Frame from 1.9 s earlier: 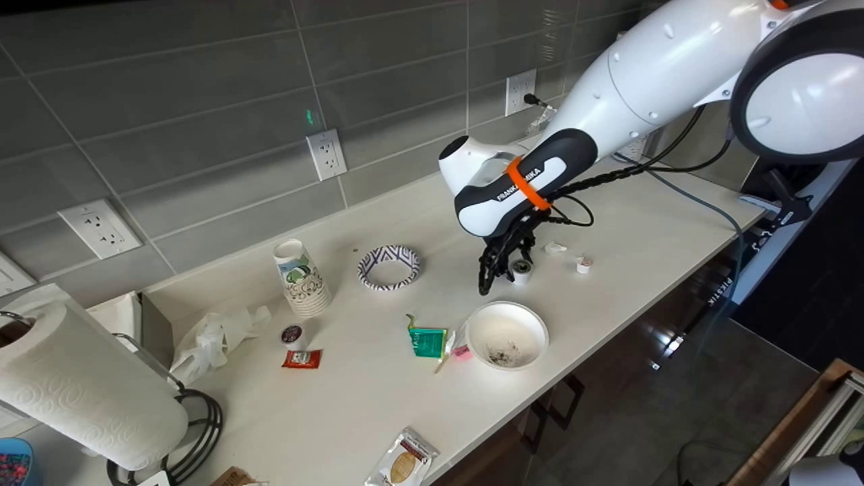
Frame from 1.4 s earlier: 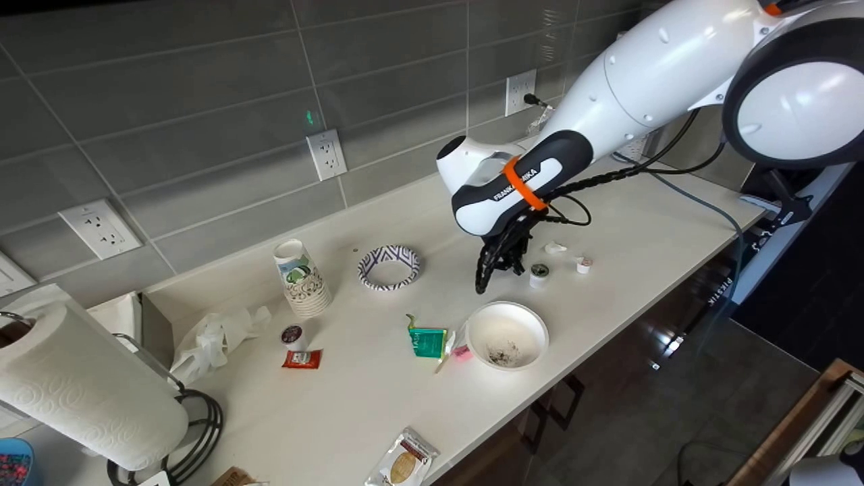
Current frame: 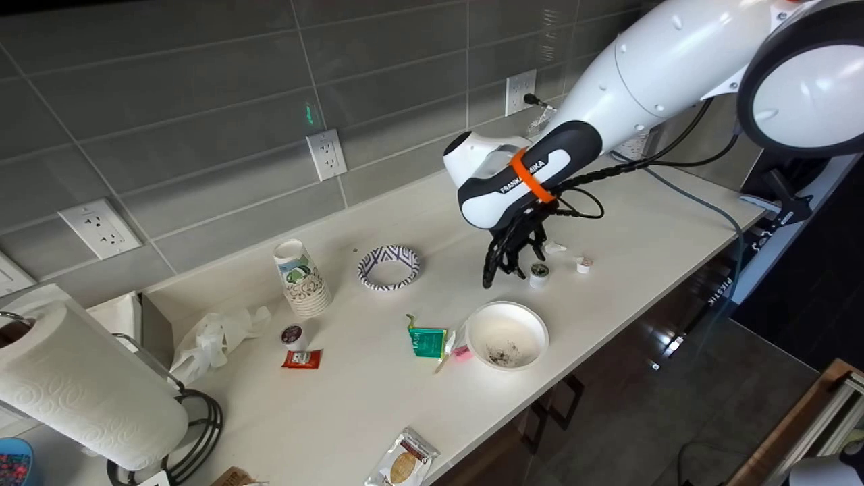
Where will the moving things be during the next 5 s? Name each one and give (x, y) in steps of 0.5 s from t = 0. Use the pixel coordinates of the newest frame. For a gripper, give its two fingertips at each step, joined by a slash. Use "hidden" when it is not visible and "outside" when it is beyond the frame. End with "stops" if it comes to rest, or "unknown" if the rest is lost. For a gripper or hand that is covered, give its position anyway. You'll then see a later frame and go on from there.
white coffee pod: (539, 275) (539, 275) (541, 275) (532, 273) (504, 267) (477, 268) (478, 282) (467, 280) (449, 301) (445, 305) (454, 289)
gripper: (542, 258)/(524, 275) (549, 264)/(533, 280) (551, 266)/(537, 279) (543, 265)/(530, 278) (516, 258)/(502, 272) (490, 257)/(474, 270) (490, 272)/(474, 284) (486, 270)/(469, 282) (458, 291)/(442, 302) (461, 287)/(447, 299) (466, 278)/(453, 289)

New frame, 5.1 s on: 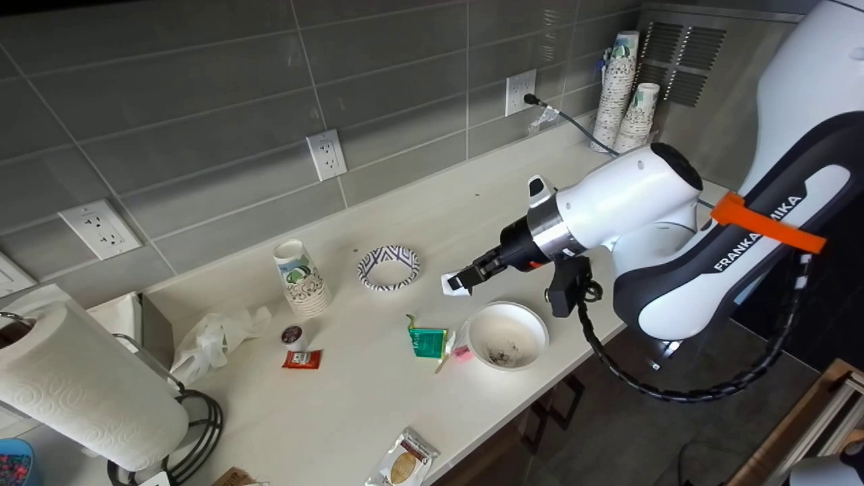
white coffee pod: (456, 285) (468, 265) (480, 244) (490, 233) (487, 228) (490, 211) (493, 204) stops
gripper: (465, 276)/(452, 286) (461, 253)/(450, 260) (474, 249)/(466, 253) (496, 232)/(492, 233) (494, 233)/(489, 234) (491, 211)/(488, 205) (497, 211)/(496, 202) (493, 213)/(495, 201) (492, 214)/(497, 204) (489, 206)/(494, 202) (488, 203)/(494, 202)

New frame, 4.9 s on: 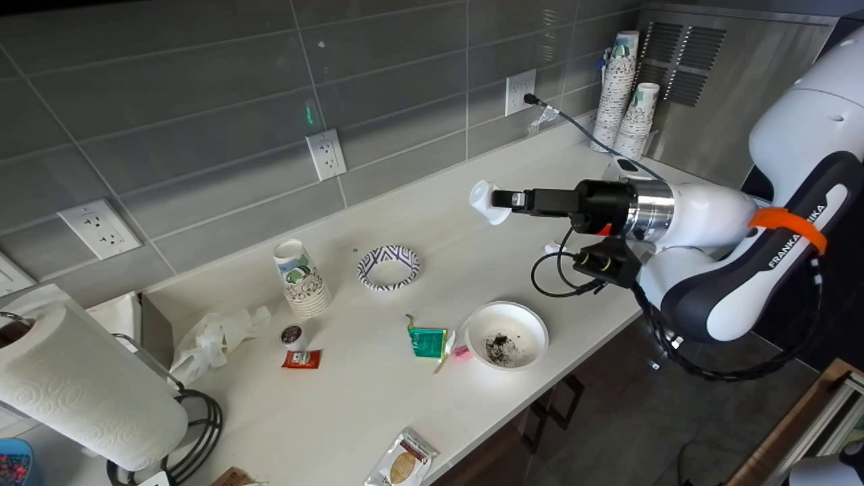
white coffee pod: (490, 203) (490, 203) (490, 203) (485, 198) (482, 200) (481, 210) (483, 221) (485, 231) (494, 245) (524, 273) (570, 279)
gripper: (488, 203)/(494, 202) (488, 204)/(494, 203) (488, 203)/(493, 202) (485, 197)/(487, 198) (482, 198)/(481, 199) (485, 209)/(480, 210) (488, 222)/(481, 225) (489, 224)/(481, 228) (497, 239)/(487, 246) (531, 265)/(521, 276) (580, 271)/(572, 285)

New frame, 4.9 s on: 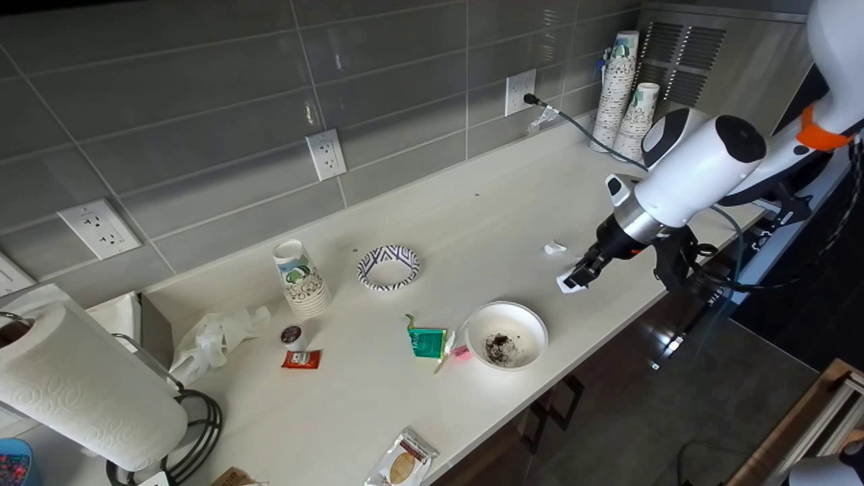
white coffee pod: (571, 281) (563, 267) (543, 251) (534, 239) (549, 234) (565, 247) (576, 270) (585, 286) stops
gripper: (576, 271)/(568, 285) (570, 256)/(562, 270) (545, 232)/(536, 245) (539, 228)/(530, 242) (556, 220)/(547, 234) (574, 232)/(564, 246) (583, 260)/(574, 274) (594, 275)/(585, 290) (597, 277)/(586, 296) (589, 256)/(565, 282) (586, 222)/(558, 247)

